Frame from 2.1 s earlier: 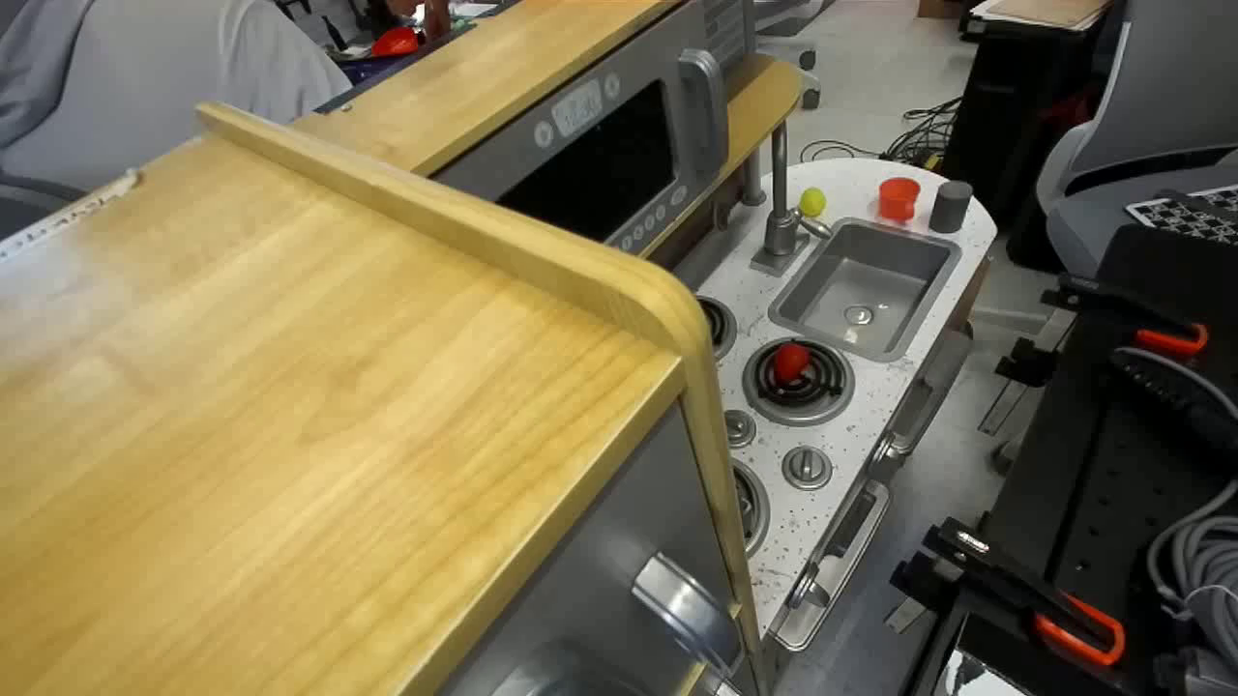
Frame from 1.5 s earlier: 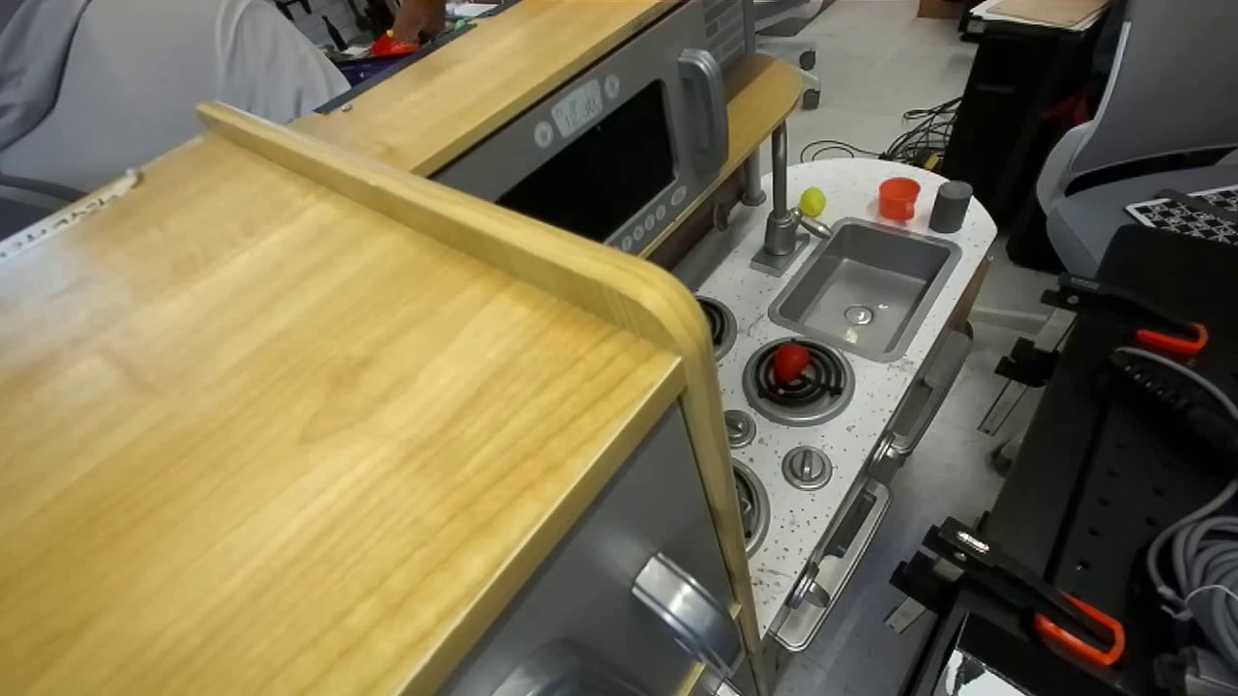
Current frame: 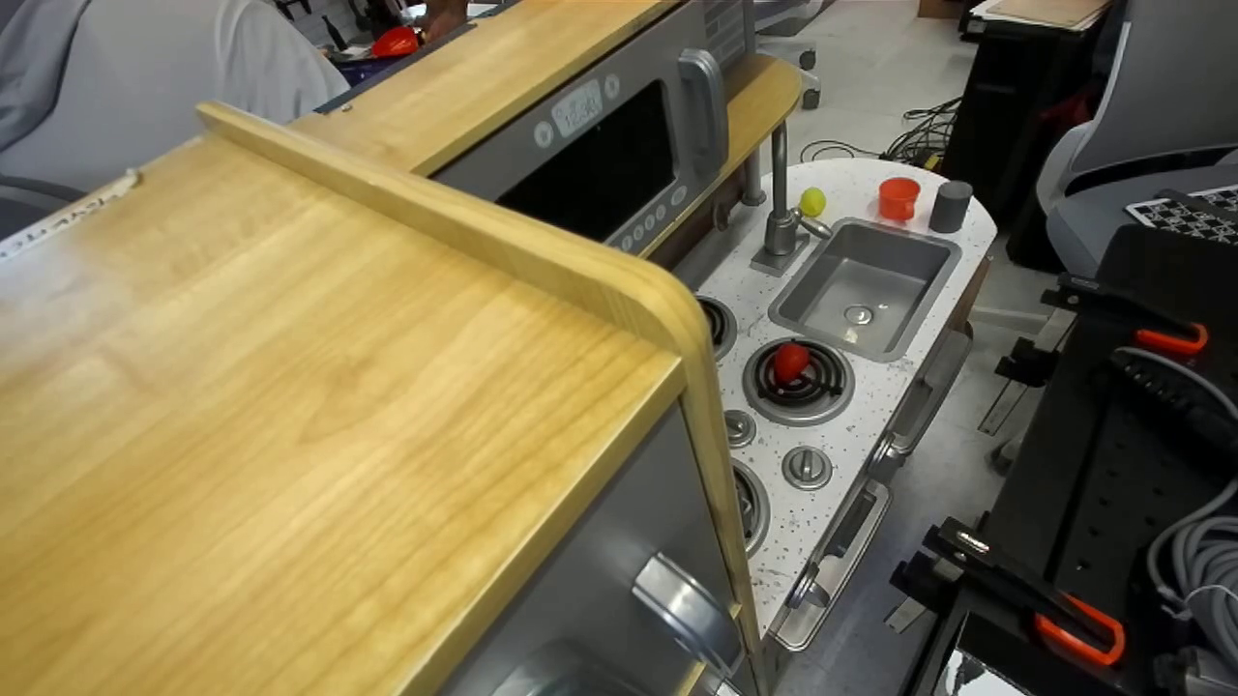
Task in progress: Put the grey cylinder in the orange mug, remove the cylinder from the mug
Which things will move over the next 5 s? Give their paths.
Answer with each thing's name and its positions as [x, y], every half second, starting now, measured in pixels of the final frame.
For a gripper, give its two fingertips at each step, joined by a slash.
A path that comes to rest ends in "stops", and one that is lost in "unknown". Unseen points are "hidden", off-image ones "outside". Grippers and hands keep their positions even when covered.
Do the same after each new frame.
grey cylinder: [950, 207] [950, 207] [950, 207] [950, 207] [950, 207] [950, 207] [950, 207] [950, 207] [950, 207] [946, 201] [939, 181]
gripper: outside outside/[1062, 21] [1105, 22]/[1079, 62] [1086, 57]/[1062, 94] [1055, 112]/[1032, 147] [1030, 152]/[1008, 186] [999, 174]/[979, 207] [980, 178]/[962, 212] [966, 184]/[951, 216] [958, 194]/[951, 211] [949, 166]/[940, 184]

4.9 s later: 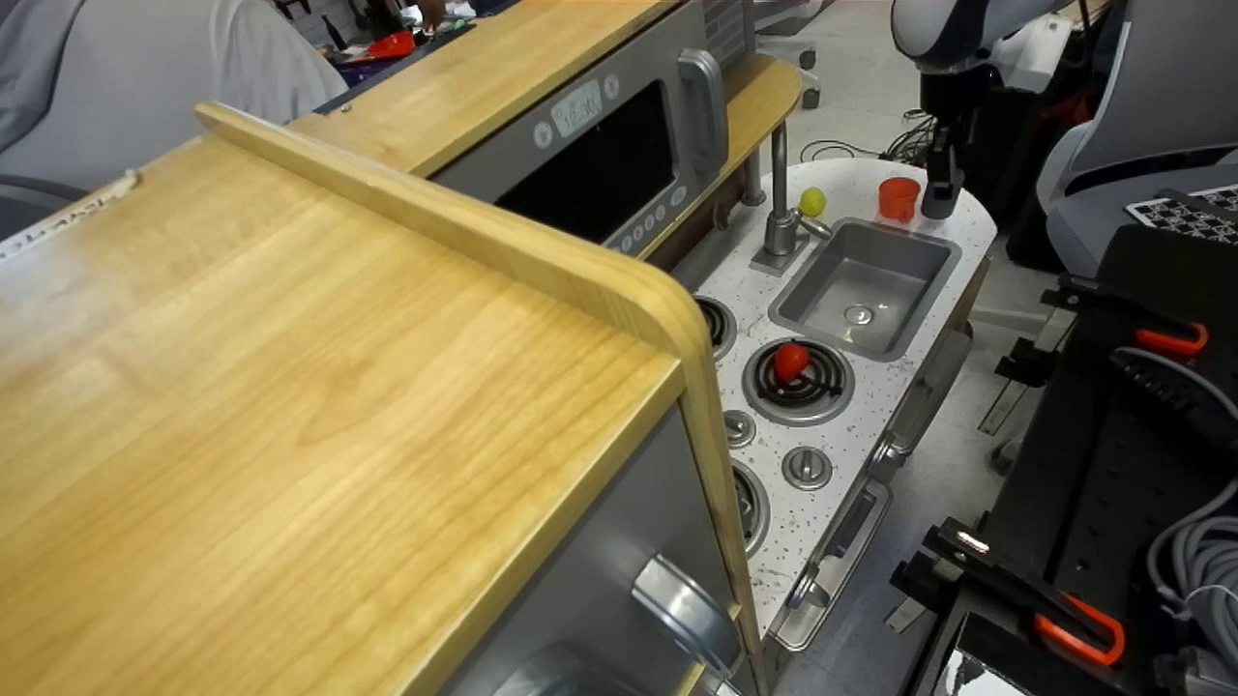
grey cylinder: [942, 193] [933, 155] [928, 145] [912, 156] [900, 170] [892, 188] stops
gripper: [953, 180]/[945, 197] [946, 135]/[937, 153] [940, 130]/[929, 148] [924, 142]/[911, 159] [915, 152]/[899, 171] [928, 140]/[899, 173] [922, 116]/[893, 149] [923, 120]/[894, 154] [923, 136]/[895, 169] [922, 151]/[895, 184] [916, 162]/[890, 195]

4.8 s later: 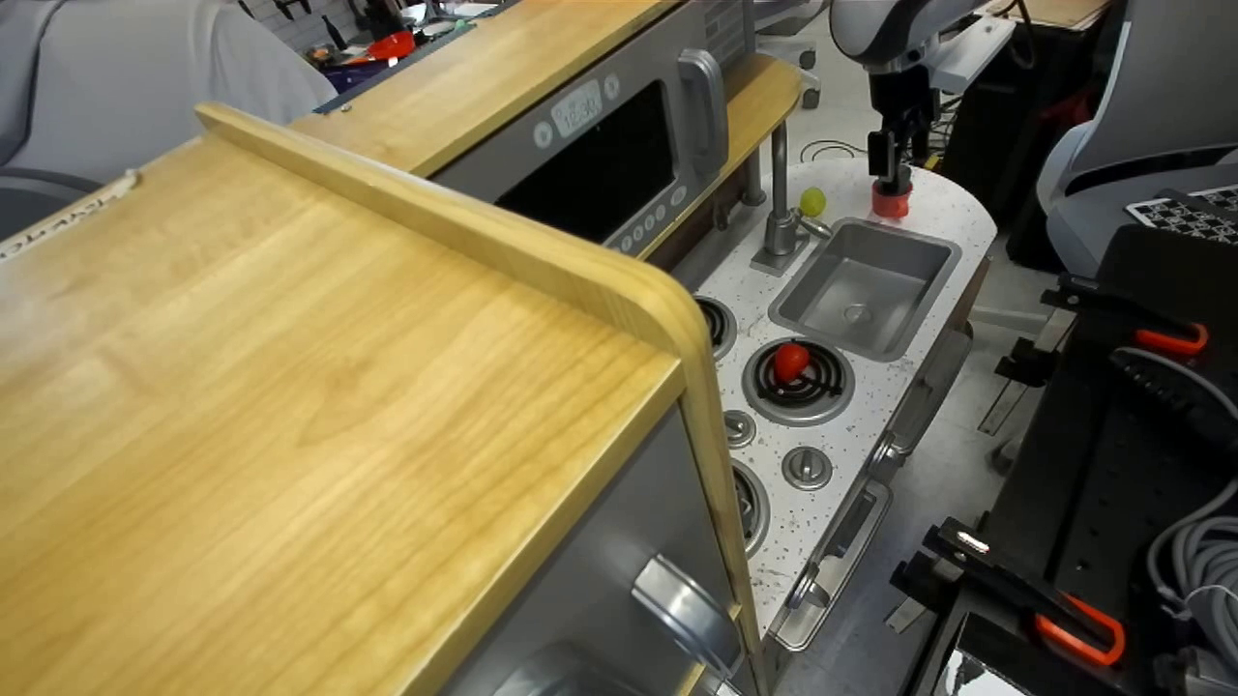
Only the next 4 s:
grey cylinder: [892, 189] [892, 189] [890, 186] [882, 163] [909, 153] [944, 153] [967, 182] [963, 195] [963, 195]
gripper: [920, 159]/[893, 192] [905, 165]/[885, 191] [896, 167]/[883, 183] [884, 139]/[871, 155] [903, 126]/[890, 142] [956, 131]/[942, 147] [974, 160]/[960, 177] [975, 175]/[959, 194] [956, 127]/[926, 164]

